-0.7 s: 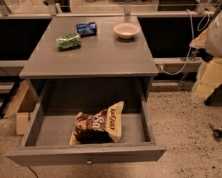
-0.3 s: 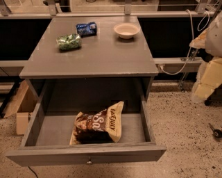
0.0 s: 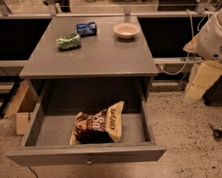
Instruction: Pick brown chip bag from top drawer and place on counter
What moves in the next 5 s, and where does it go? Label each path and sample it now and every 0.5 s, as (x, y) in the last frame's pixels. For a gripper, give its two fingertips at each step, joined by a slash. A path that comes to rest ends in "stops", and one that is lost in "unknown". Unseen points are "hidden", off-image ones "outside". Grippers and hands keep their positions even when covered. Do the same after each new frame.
brown chip bag: (98, 126) (98, 126) (98, 126) (98, 126) (98, 126) (98, 126) (98, 126) (99, 127) (101, 126) (102, 122) (110, 113)
robot gripper: (188, 102)/(184, 49) (146, 110)/(151, 65) (121, 116)/(130, 76) (105, 122)/(116, 85) (92, 130)/(101, 96) (84, 135)/(92, 104) (83, 137)/(91, 108) (90, 136)/(95, 119) (95, 131)/(98, 120) (98, 123)/(101, 114) (107, 112)/(114, 102)

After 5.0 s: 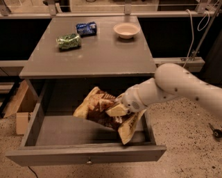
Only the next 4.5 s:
brown chip bag: (110, 113) (116, 113) (124, 100) (135, 78) (139, 68) (140, 63) (134, 54) (125, 47) (122, 49) (121, 51)
robot gripper: (107, 112)/(114, 102) (114, 112)/(121, 102) (124, 100)/(131, 89) (135, 78)/(144, 67) (138, 69)/(148, 58) (137, 62)/(146, 53) (131, 52)/(138, 43) (122, 45)/(127, 37) (118, 49)/(123, 40) (117, 51)/(122, 42)

